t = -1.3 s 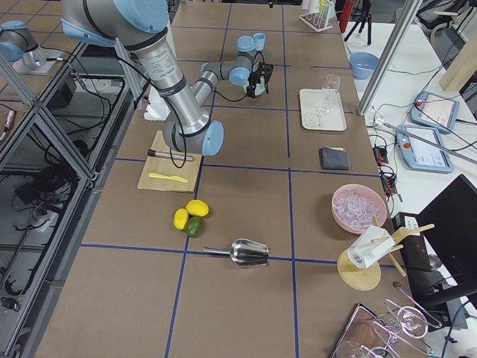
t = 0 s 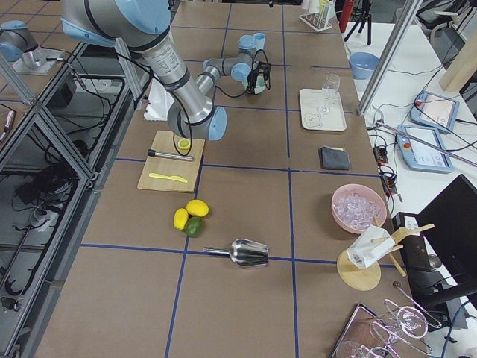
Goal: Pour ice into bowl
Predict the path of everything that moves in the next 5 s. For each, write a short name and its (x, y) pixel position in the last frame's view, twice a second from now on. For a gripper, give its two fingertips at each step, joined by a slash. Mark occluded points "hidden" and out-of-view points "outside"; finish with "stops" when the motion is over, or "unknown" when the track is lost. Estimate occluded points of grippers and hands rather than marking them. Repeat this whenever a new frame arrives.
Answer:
light green bowl: (255, 85) (254, 86) (256, 110) (259, 136) (257, 160) (250, 176) (249, 178) (250, 181) (251, 185) stops
robot's right gripper: (253, 90)/(252, 94) (251, 94)/(251, 94) (257, 102)/(257, 103) (264, 138)/(264, 139) (257, 177)/(257, 178) (251, 187)/(251, 188) (250, 189)/(250, 190) (252, 194)/(252, 195) (252, 191)/(253, 199) (261, 186)/(263, 206) (267, 204)/(272, 227)

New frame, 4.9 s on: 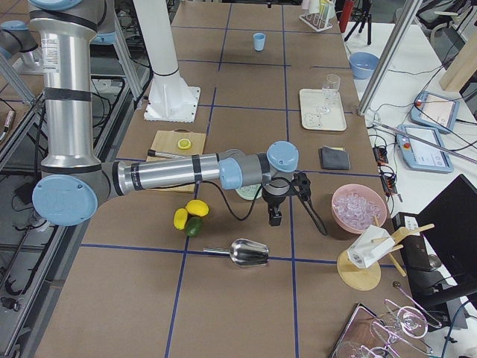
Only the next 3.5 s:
robot's left gripper: (271, 0)/(268, 6) outside outside outside stops
robot's right gripper: (268, 200)/(272, 223) (260, 210)/(264, 235) (260, 210)/(264, 236) (260, 210)/(267, 234) (261, 208)/(266, 232) (258, 212)/(263, 236) (260, 213)/(264, 238) (262, 215)/(266, 240)

